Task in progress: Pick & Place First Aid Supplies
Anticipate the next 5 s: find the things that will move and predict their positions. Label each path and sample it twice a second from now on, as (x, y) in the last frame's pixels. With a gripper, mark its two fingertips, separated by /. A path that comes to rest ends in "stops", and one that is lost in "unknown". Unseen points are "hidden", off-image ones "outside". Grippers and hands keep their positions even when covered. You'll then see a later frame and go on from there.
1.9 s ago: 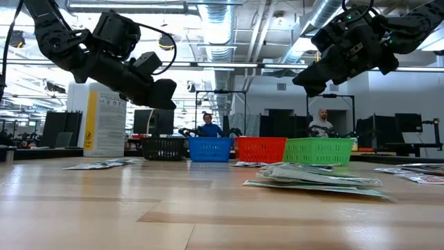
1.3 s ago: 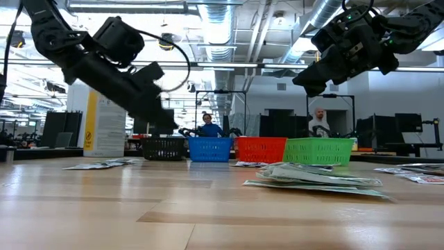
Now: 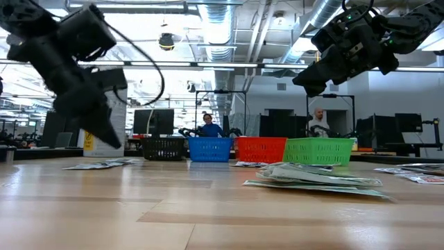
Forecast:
small white first aid packet: (123, 160) (123, 160) (126, 160) (130, 160) (148, 129) (154, 98) (163, 93) (164, 99) (163, 99) (162, 95) hidden
robot's left gripper: (118, 147)/(117, 148) (107, 160)/(107, 161) (105, 165)/(105, 166) (112, 162)/(112, 162) (140, 131)/(140, 131) (147, 99)/(148, 99) (157, 95)/(157, 95) (164, 108)/(164, 107) (162, 108)/(166, 107) (174, 88)/(176, 86) (154, 120)/(153, 118)

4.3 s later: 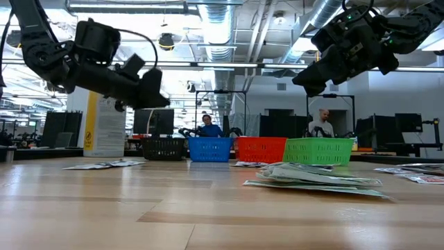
robot's left gripper: (166, 105)/(170, 103) (166, 102)/(167, 100) (138, 136)/(138, 135) (124, 149)/(125, 149) (118, 161)/(120, 161) (124, 157)/(126, 157) (125, 156)/(127, 156) (131, 152)/(131, 152) (131, 151)/(131, 151) (121, 158)/(123, 159) (125, 154)/(127, 155)

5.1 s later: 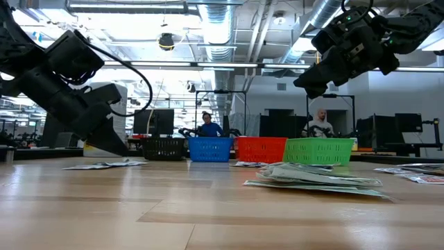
small white first aid packet: (129, 162) (130, 162) (133, 162) (135, 162) (143, 153) (155, 136) (172, 99) (172, 99) hidden hidden hidden
robot's left gripper: (125, 154)/(128, 154) (128, 151)/(131, 152) (129, 164)/(132, 166) (130, 169)/(131, 169) (135, 164)/(135, 164) (156, 134)/(156, 134) (174, 98)/(174, 98) (169, 98)/(169, 98) (165, 100)/(168, 99) (175, 98)/(178, 96) (155, 110)/(154, 106)

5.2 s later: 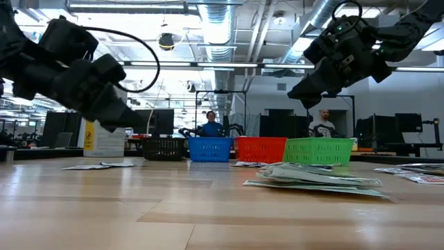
small white first aid packet: (118, 165) (118, 165) (118, 165) (118, 165) (117, 164) (129, 152) (166, 108) (177, 108) hidden hidden hidden
robot's left gripper: (145, 126)/(143, 123) (134, 155)/(132, 156) (131, 158)/(129, 158) (127, 163)/(123, 164) (119, 172)/(116, 174) (142, 146)/(142, 146) (173, 101)/(175, 101) (175, 105)/(176, 105) (173, 118)/(176, 118) (179, 91)/(184, 90) (161, 103)/(160, 103)
robot's right gripper: (292, 90)/(288, 95) (291, 93)/(287, 97) (292, 93)/(287, 97) (292, 93)/(287, 97) (292, 93)/(287, 97) (291, 93)/(287, 97) (289, 88)/(284, 93) (289, 88)/(284, 93) (288, 87)/(284, 93) (287, 85)/(283, 90) (289, 77)/(283, 81)

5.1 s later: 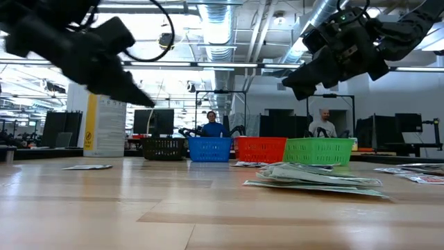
small white first aid packet: (87, 167) (87, 167) (99, 166) (108, 166) (113, 165) (151, 130) (170, 106) (171, 106) hidden hidden hidden
robot's left gripper: (153, 106)/(150, 104) (100, 144)/(95, 145) (85, 163)/(80, 167) (95, 170)/(93, 173) (106, 166)/(105, 166) (149, 120)/(149, 120) (171, 104)/(171, 104) (165, 111)/(165, 111) (161, 115)/(165, 115) (175, 116)/(177, 113) (181, 100)/(181, 95)
robot's right gripper: (288, 78)/(282, 82) (295, 98)/(289, 100) (300, 89)/(292, 92) (299, 88)/(292, 91) (300, 88)/(293, 92) (300, 89)/(293, 92) (293, 77)/(286, 81) (294, 79)/(287, 82) (289, 78)/(283, 81) (292, 91)/(287, 96) (300, 100)/(295, 103)

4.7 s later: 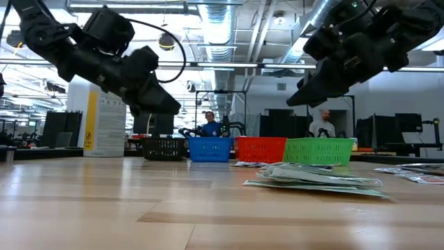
robot's left gripper: (178, 112)/(179, 108) (183, 89)/(182, 84) (182, 84)/(182, 79) stops
robot's right gripper: (293, 101)/(288, 104) (317, 118)/(310, 121) (366, 147)/(359, 147) (378, 100)/(372, 105) (411, 123)/(401, 128) (429, 158)/(414, 160) (432, 192)/(416, 189) (424, 192)/(408, 188) (415, 191)/(414, 191) (398, 167)/(398, 167) (409, 165)/(408, 165)

